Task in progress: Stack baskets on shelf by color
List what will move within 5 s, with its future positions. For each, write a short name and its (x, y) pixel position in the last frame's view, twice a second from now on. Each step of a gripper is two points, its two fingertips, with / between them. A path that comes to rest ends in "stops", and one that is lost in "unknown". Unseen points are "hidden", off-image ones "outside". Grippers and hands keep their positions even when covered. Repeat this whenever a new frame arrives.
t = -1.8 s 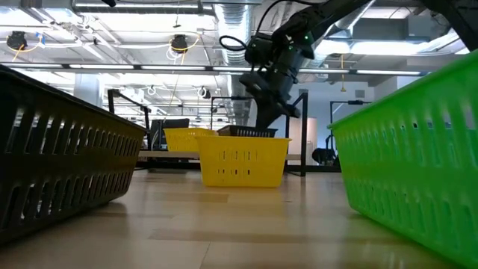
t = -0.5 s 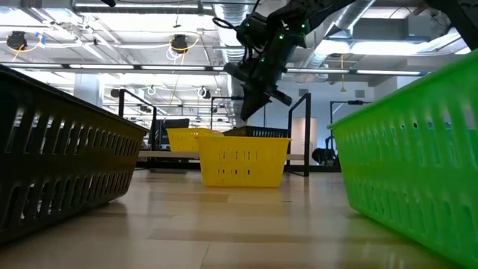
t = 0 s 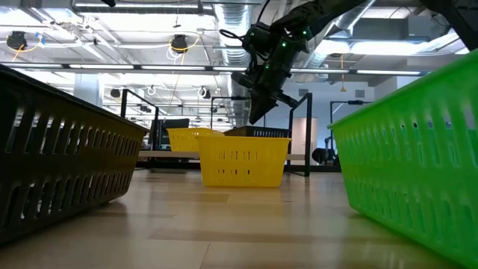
robot's right gripper: (250, 123)/(250, 123) (229, 110)/(229, 110) (223, 99)/(223, 99) (252, 115)/(252, 115) (249, 145)/(249, 145) (236, 134)/(236, 134) (237, 121)/(237, 121) (251, 126)/(251, 126) (247, 131)/(247, 131) (227, 122)/(227, 122) (252, 131)/(252, 131)

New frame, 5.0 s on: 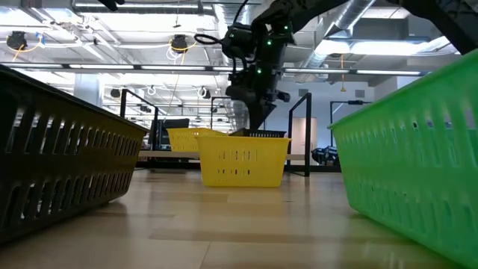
robot's left gripper: (116, 12)/(121, 6) (116, 12)/(121, 6) (116, 12)/(121, 6) (116, 12)/(121, 7) (116, 12)/(121, 7) (116, 12)/(121, 7) (125, 13)/(130, 10) (176, 54)/(176, 54) (197, 98)/(197, 98) (187, 107)/(187, 107) (189, 109)/(189, 109)
robot's right gripper: (252, 131)/(252, 131) (249, 130)/(249, 130) (230, 122)/(230, 122) (252, 140)/(252, 140) (236, 132)/(236, 132) (235, 121)/(235, 121) (266, 50)/(266, 50) outside outside outside outside

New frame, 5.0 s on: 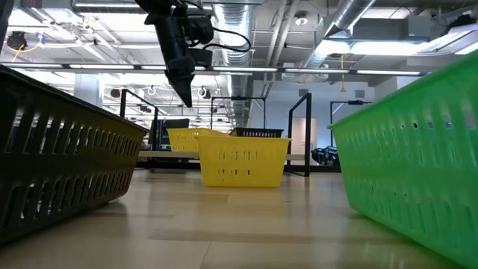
robot's left gripper: (189, 108)/(189, 108) (186, 123)/(184, 124) (179, 130)/(175, 131) (188, 126)/(185, 129) (191, 124)/(188, 127) (192, 127)/(188, 131) (189, 139)/(186, 142) (200, 127)/(200, 127) (197, 134)/(197, 134) (199, 134)/(199, 134) (201, 130)/(201, 132)

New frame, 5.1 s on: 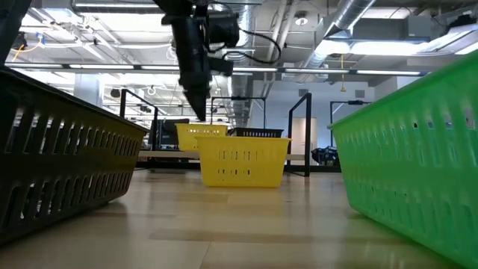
yellow plastic basket: (243, 161) (243, 161) (243, 161) (243, 161) (243, 161) (243, 161) (243, 161) (251, 161) (266, 161) stops
robot's left gripper: (203, 120)/(203, 121) (206, 85)/(208, 77) (223, 96)/(226, 92) (202, 118)/(206, 117) (214, 114)/(219, 111) (209, 109)/(210, 107) (199, 111)/(212, 107) (163, 152)/(179, 150) (210, 131)/(227, 123) (212, 131)/(230, 123) (210, 168)/(229, 162)

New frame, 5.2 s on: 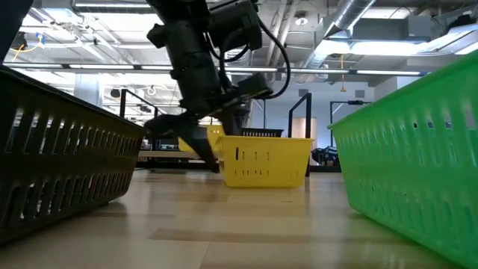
yellow plastic basket: (263, 161) (240, 99) (217, 37) (206, 73) (203, 92) (204, 99) (204, 105) (203, 111) stops
robot's left gripper: (217, 172)/(236, 165) (211, 170)/(211, 170) (199, 52)/(199, 52) (183, 79)/(183, 79) (187, 98)/(187, 98) (191, 111)/(191, 111) (183, 120)/(183, 120) stops

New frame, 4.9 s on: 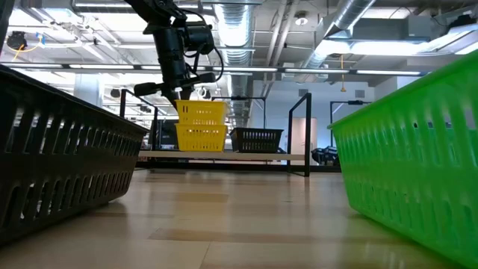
yellow plastic basket: (202, 114) (205, 118) (209, 123) (211, 128) (211, 133) (211, 134) stops
yellow plastic basket: (202, 137) (204, 137) (207, 137) (209, 138) (211, 138) stops
robot's left gripper: (185, 120)/(185, 120) (186, 119)/(186, 119) (190, 137)/(190, 137) (199, 122)/(202, 122) (184, 119)/(192, 119) (167, 43)/(173, 43) outside (96, 23)/(98, 21) (100, 21)/(100, 20) stops
robot's right gripper: outside outside outside outside outside outside outside (201, 68)/(201, 68) (207, 126)/(207, 126) (214, 127)/(214, 127) (221, 98)/(221, 98)

